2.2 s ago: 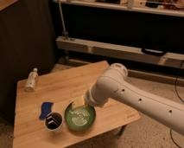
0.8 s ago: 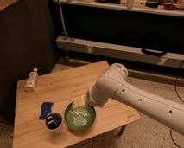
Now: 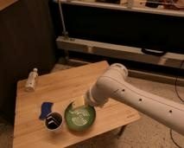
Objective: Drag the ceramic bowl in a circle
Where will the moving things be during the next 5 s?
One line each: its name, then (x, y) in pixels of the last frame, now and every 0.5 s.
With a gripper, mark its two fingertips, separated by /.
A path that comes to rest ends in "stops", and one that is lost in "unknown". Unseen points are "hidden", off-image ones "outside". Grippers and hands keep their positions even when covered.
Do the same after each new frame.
green ceramic bowl: (80, 116) (80, 116) (80, 116) (80, 116) (80, 116) (80, 116) (80, 116) (80, 116) (80, 116) (78, 114) (76, 107)
robot's right gripper: (98, 106)/(75, 108) (101, 103)/(83, 106) (102, 99)/(85, 104) (103, 103)/(86, 104) (99, 106)/(90, 106) (98, 108)/(90, 108) (101, 108)/(88, 109) (100, 110)/(88, 110) (99, 111)/(89, 112) (93, 110)/(92, 110) (86, 101)/(85, 101)

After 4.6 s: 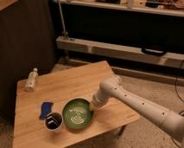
green ceramic bowl: (78, 114) (75, 106) (76, 103) (83, 108) (90, 113) (80, 117) (67, 111) (74, 101) (82, 96) (90, 102) (89, 116)
white cup with dark contents: (54, 122) (54, 122) (54, 122) (54, 122) (54, 122) (54, 122) (46, 124) stops
robot's right gripper: (92, 109)/(91, 109) (85, 99)/(84, 99) (90, 94)/(89, 94) (102, 94)/(101, 94) (104, 105)/(103, 105) (95, 110)/(94, 110) (79, 102)/(78, 103) (83, 92)/(82, 92) (97, 92)/(96, 92) (107, 98)/(105, 99) (104, 115)/(103, 116)

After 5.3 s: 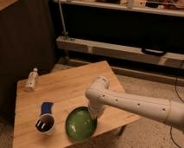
green ceramic bowl: (81, 124) (72, 112) (74, 99) (82, 93) (92, 99) (97, 112) (85, 120) (69, 117) (66, 107) (77, 95) (85, 100)
white cup with dark contents: (45, 124) (45, 124) (45, 124) (45, 124) (45, 124) (45, 124) (45, 124) (42, 125) (38, 127) stops
robot's right gripper: (95, 117)/(94, 117) (83, 105)/(81, 105) (87, 92)/(86, 92) (95, 91)/(94, 91) (105, 96)/(104, 96) (113, 112)/(111, 112) (101, 115)/(100, 115) (80, 111)/(79, 112) (79, 100)/(78, 100) (94, 90)/(93, 90) (108, 91)/(107, 91)

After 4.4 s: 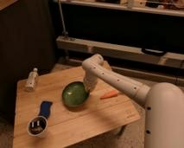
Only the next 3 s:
green ceramic bowl: (76, 94) (84, 99) (92, 103) (82, 122) (63, 126) (66, 111) (70, 96)
white cup with dark contents: (38, 127) (38, 127) (38, 127) (38, 127) (36, 127) (34, 127) (32, 127)
robot's right gripper: (91, 91)/(90, 91) (107, 90)/(106, 90) (105, 101)/(104, 101) (96, 116)/(95, 116) (78, 117)/(77, 117) (74, 101)/(73, 101) (84, 93)/(83, 94)

